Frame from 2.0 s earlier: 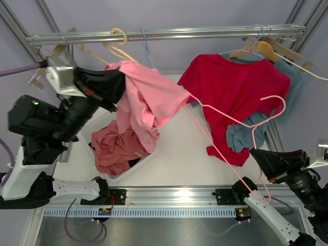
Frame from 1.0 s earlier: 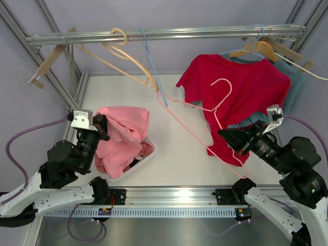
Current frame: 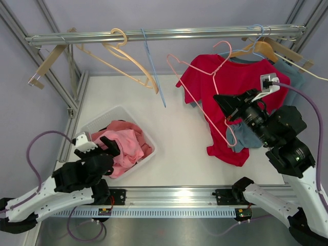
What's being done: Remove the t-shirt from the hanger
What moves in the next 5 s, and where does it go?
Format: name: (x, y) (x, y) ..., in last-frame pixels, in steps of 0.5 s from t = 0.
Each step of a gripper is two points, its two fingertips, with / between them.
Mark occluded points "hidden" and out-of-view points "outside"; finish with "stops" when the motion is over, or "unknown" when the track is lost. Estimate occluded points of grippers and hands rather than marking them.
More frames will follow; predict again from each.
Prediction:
pink wire hanger: (205, 88) (191, 74) (177, 62) (168, 63) (164, 69) stops
red t-shirt: (232, 98) (232, 98) (232, 98) (232, 98) (232, 98) (232, 98) (231, 98) (229, 99) (225, 100) (223, 99) (219, 98)
light blue wire hanger: (246, 57) (246, 57) (246, 57) (246, 57) (246, 57) (246, 57) (246, 57) (242, 58) (235, 59) (233, 59) (226, 57)
robot's left gripper: (98, 148)/(115, 140) (101, 144)/(118, 138) (100, 127)/(117, 123) (130, 128)/(148, 134) (137, 130)/(151, 142) (141, 137)/(152, 153) (144, 142)/(154, 159) (145, 142)/(155, 160) (146, 141)/(157, 159) (146, 140)/(157, 157) (146, 140)/(158, 156)
robot's right gripper: (214, 94)/(214, 94) (197, 84)/(197, 84) (180, 62)/(180, 62) (169, 66)/(169, 66) (185, 72)/(196, 69) (248, 53)/(259, 52) (257, 54)/(266, 54) (246, 58)/(251, 58) (230, 59)/(235, 58) (232, 57)/(232, 57) (224, 52)/(224, 52)

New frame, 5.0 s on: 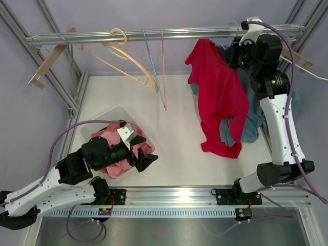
red t-shirt: (219, 97) (208, 105) (198, 106) (200, 111) (199, 108) (200, 102) (200, 105) (202, 127) (205, 139) (165, 129) (98, 109)
light blue wire hanger: (225, 56) (214, 79) (208, 88) (210, 91) (215, 91) (224, 92) (231, 101) (237, 131) (237, 142) (239, 141) (241, 136)
blue-grey t-shirt: (245, 93) (245, 92) (241, 93) (241, 93) (240, 94) (239, 94) stops
robot's left gripper: (146, 140)/(158, 156) (157, 143)/(168, 158) (194, 152)/(207, 170) (207, 149)/(217, 159) (207, 182)/(207, 182) (204, 185)/(204, 185) (185, 157)/(185, 157) (176, 111)/(192, 124) (194, 110)/(195, 110) (144, 75)/(144, 75) (96, 56)/(96, 56)
robot's right gripper: (224, 53)/(224, 53) (214, 79)/(214, 79) (206, 83)/(206, 83) (208, 86)/(208, 86) (198, 79)/(198, 79) (207, 59)/(207, 59) (239, 93)/(239, 93) (242, 124)/(242, 124) (238, 134)/(238, 134) (252, 137)/(252, 137) (246, 131)/(246, 131)

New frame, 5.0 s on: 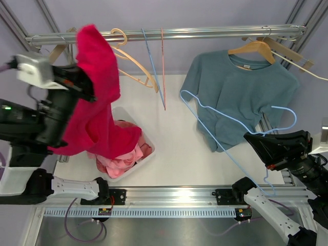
red t-shirt: (97, 109) (115, 105) (117, 126) (114, 134) (113, 138) stops
light blue wire hanger: (241, 136) (228, 132) (225, 124) (215, 102) (199, 71) (189, 68) (184, 67) (183, 67) (178, 67) stops
robot's left gripper: (96, 56)/(97, 56) (86, 61)/(86, 61) (113, 109)/(114, 109) (115, 141)/(115, 140) (105, 147)/(119, 138) (96, 143)/(109, 136) (90, 132)/(105, 128) (122, 123)/(139, 131) (133, 134)/(145, 150) (135, 139)/(145, 157) (136, 138)/(146, 155)
robot's right gripper: (246, 131)/(246, 131) (231, 126)/(231, 126) (227, 114)/(227, 114) (213, 91)/(213, 91) (191, 57)/(191, 57) (176, 48)/(176, 48) (176, 55)/(176, 55) (187, 69)/(199, 66) (253, 51)/(260, 50) (266, 49)/(278, 49) (261, 56)/(273, 57)

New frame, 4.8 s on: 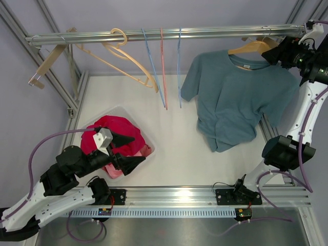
blue-grey t-shirt: (237, 94) (232, 94) (230, 102) (217, 101) (212, 98) (212, 103) (211, 114) (216, 121) (217, 125) (213, 122) (207, 116)
wooden hanger: (251, 57) (247, 58) (236, 61) (221, 60) (217, 57) (220, 69) (225, 85) (233, 91) (233, 94) (228, 93) (224, 85)
robot's left gripper: (135, 139)/(145, 156) (135, 137)/(147, 154) (136, 137)/(147, 154) (136, 137)/(147, 154) (140, 138)/(151, 154) (147, 138)/(158, 153) (177, 150)/(186, 166) (219, 153)/(233, 172) (232, 154)/(245, 170) (241, 171)/(241, 171) (221, 181)/(221, 181)
robot's right gripper: (263, 54)/(275, 55) (251, 55)/(262, 55) (237, 59)/(241, 58) (221, 57)/(223, 57) (220, 54)/(222, 54) (225, 61)/(227, 60) (229, 86)/(230, 86) (241, 88)/(243, 88) (241, 92)/(243, 92) (235, 87)/(237, 87) (224, 70)/(225, 71)

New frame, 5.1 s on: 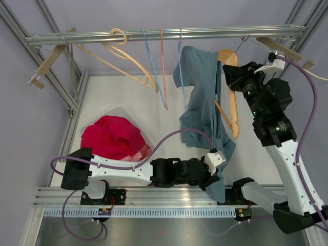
blue-grey t-shirt: (205, 114) (203, 121) (207, 122) (211, 122) (209, 124) (200, 111) (151, 93) (120, 112) (117, 133) (120, 139) (121, 139)
wooden hanger: (222, 82) (246, 111) (254, 132) (266, 137) (271, 139) (284, 139) (274, 122) (249, 113) (234, 108) (218, 89) (211, 71)
robot's left gripper: (219, 180)/(219, 180) (197, 167)/(197, 167) (205, 120)/(206, 121) (211, 93)/(225, 102) (218, 92)/(218, 93) (213, 82)/(213, 82) (123, 35)/(123, 35) (117, 49)/(117, 49) (104, 96)/(104, 96) (108, 132)/(108, 132) (101, 142)/(117, 137)
robot's right gripper: (226, 65)/(228, 65) (253, 95)/(255, 95) (264, 123)/(266, 123) (277, 133)/(279, 132) (284, 135)/(286, 134) (308, 145)/(309, 145) (293, 122)/(295, 122) (258, 104)/(260, 104) (233, 93)/(235, 92) (209, 72)/(211, 71) (201, 56)/(203, 56)

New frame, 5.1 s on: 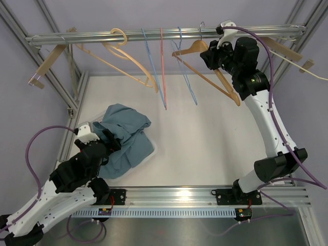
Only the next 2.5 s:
wooden hanger: (209, 66) (205, 66) (206, 71) (202, 66) (199, 62) (198, 60)
robot's left gripper: (99, 142)/(117, 135) (83, 134)/(101, 128) (69, 132)/(88, 126) (74, 123)/(92, 121) (78, 120)/(96, 120) (74, 129)/(90, 128)
robot's right gripper: (202, 54)/(203, 54) (199, 55)/(201, 54) (203, 59)/(205, 58) (208, 64)/(225, 63) (249, 90)/(267, 92) (260, 106)/(275, 114)

